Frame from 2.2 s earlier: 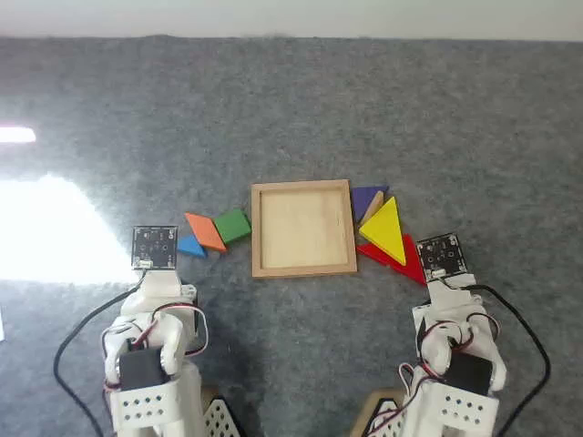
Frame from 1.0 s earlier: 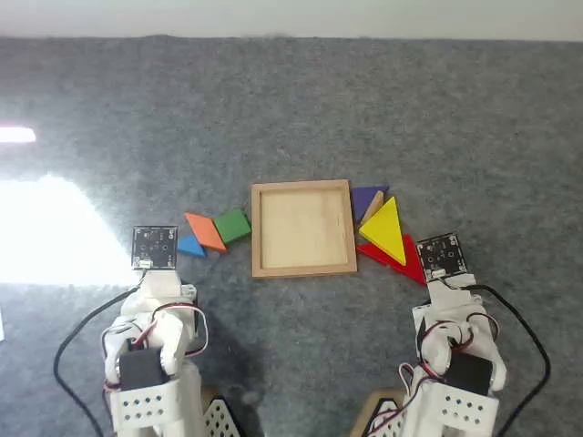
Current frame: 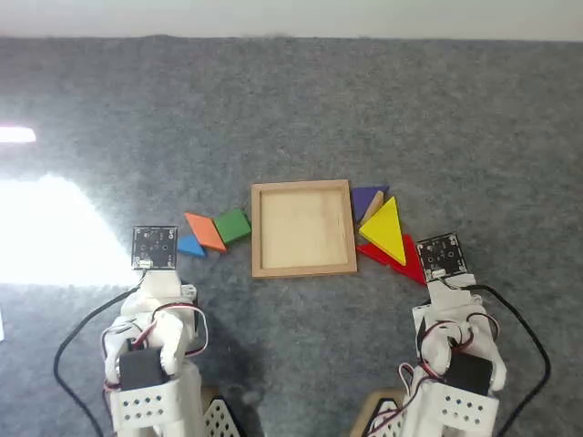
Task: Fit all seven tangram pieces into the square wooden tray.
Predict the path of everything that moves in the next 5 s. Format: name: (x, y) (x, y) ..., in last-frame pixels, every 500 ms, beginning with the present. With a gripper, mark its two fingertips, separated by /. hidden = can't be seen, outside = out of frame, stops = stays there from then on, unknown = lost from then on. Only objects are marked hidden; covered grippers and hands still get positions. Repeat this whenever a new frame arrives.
large yellow triangle: (385, 230) (385, 230) (385, 230) (385, 230) (385, 230) hidden hidden (414, 226) (390, 226) (359, 228) (325, 226)
large red triangle: (397, 257) (397, 257) (397, 257) (397, 257) (397, 257) (397, 257) (397, 257) (397, 257) (388, 267) (378, 282) (378, 282)
right gripper: (432, 279)/(439, 277) (428, 278)/(435, 276) (422, 273)/(430, 271) (411, 257)/(420, 254) (376, 223)/(400, 216) (372, 225)/(408, 217) (386, 225)/(420, 219) (402, 227)/(433, 222) (378, 222)/(406, 217) (348, 216)/(376, 210) (316, 216)/(344, 217)

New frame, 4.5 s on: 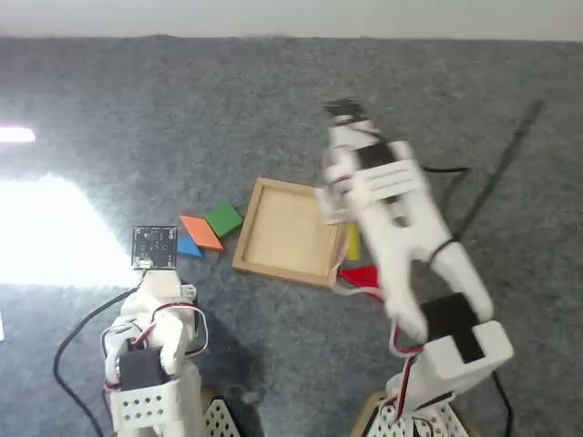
large yellow triangle: (359, 228) (325, 226) (291, 224) (298, 226) (293, 227) (282, 230) stops
right gripper: (348, 216)/(376, 210) (316, 216)/(344, 217) (283, 217)/(312, 224) (309, 206)/(340, 214) (303, 209)/(333, 214) (278, 219)/(310, 221) (300, 222)/(331, 224) (324, 226)/(354, 229) (316, 232)/(347, 232) (312, 229)/(342, 228) (307, 224)/(336, 223)

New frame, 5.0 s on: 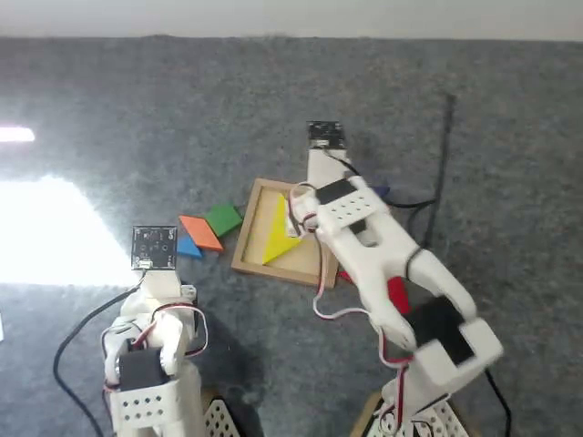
square wooden tray: (293, 233) (304, 239) (314, 245) (316, 246) (315, 248) (309, 256) (304, 265) stops
large yellow triangle: (282, 231) (295, 239) (307, 247) (310, 249) (307, 251) (294, 265) (281, 279) stops
large red triangle: (378, 282) hidden hidden hidden (400, 278) (399, 282) (397, 286) hidden hidden (390, 253) (376, 237)
right gripper: (307, 224)/(336, 223) (329, 230)/(357, 228) (351, 236)/(378, 232) (348, 236)/(377, 232) (345, 238)/(374, 232) (362, 247)/(389, 239) (379, 256)/(403, 245) (384, 298)/(407, 279) (388, 281)/(411, 262) (392, 259)/(415, 240) (389, 249)/(412, 229)

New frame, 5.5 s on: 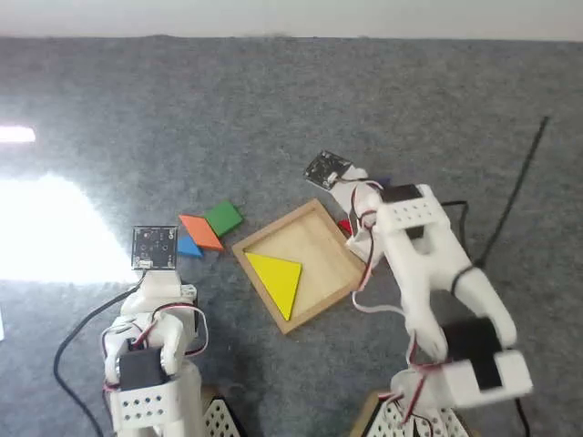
square wooden tray: (302, 267) (302, 267) (302, 267) (301, 268) (300, 269) (300, 269) (300, 269) (294, 272) (286, 278) stops
large yellow triangle: (279, 281) (279, 281) (279, 281) (277, 282) (276, 283) (276, 283) (276, 283) (271, 288) (262, 294) stops
large red triangle: (373, 237) (373, 237) (373, 239) (373, 243) (373, 244) (373, 244) (373, 245) (361, 238) (343, 227) stops
right gripper: (359, 243)/(383, 220) (360, 242)/(384, 219) (361, 243)/(384, 221) (362, 242)/(385, 219) (359, 233)/(384, 210) (360, 241)/(385, 216) (364, 254)/(386, 229) (366, 252)/(382, 234) (371, 238)/(384, 223) (368, 225)/(390, 204) (352, 234)/(378, 210)

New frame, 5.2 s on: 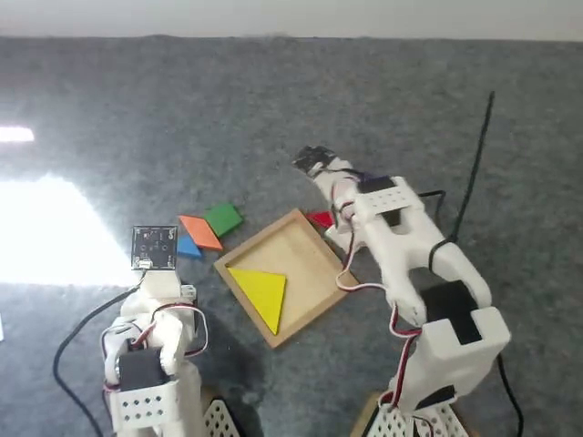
large red triangle: (346, 226) (357, 221) (357, 221) (358, 221) (360, 219) (372, 229) (383, 241) (392, 252) (395, 257) stops
purple triangle: (363, 189) (363, 189) (363, 189) (363, 189) hidden hidden hidden (375, 195) stops
right gripper: (345, 238)/(373, 212) (366, 233)/(391, 210) (351, 240)/(367, 206) (351, 237)/(369, 205) (355, 226)/(370, 200) (361, 227)/(379, 205) (379, 232)/(400, 211) (400, 238)/(423, 216) (403, 244)/(427, 222) (394, 251)/(419, 229) (385, 257)/(411, 235)

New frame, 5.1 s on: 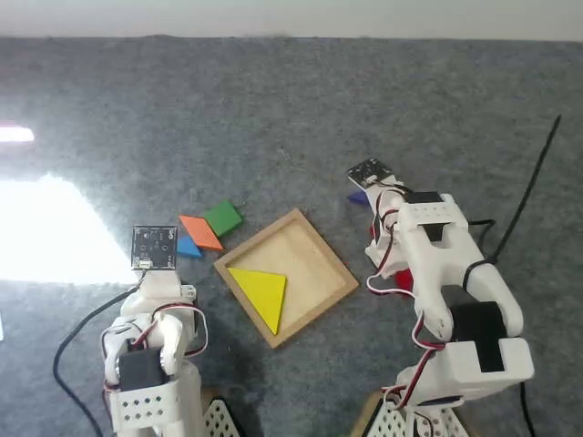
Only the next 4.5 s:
large red triangle: (395, 257) (395, 257) (386, 252) (383, 250) (383, 249) (379, 252) (376, 255) (375, 252) (375, 247) (378, 243)
right gripper: (383, 259)/(409, 237) (386, 255)/(407, 237) (389, 242)/(408, 226) (391, 249)/(404, 224) (394, 261)/(398, 226) (394, 259)/(398, 233) (395, 254)/(403, 230) (391, 252)/(397, 224) (385, 251)/(389, 218) (386, 247)/(394, 216)

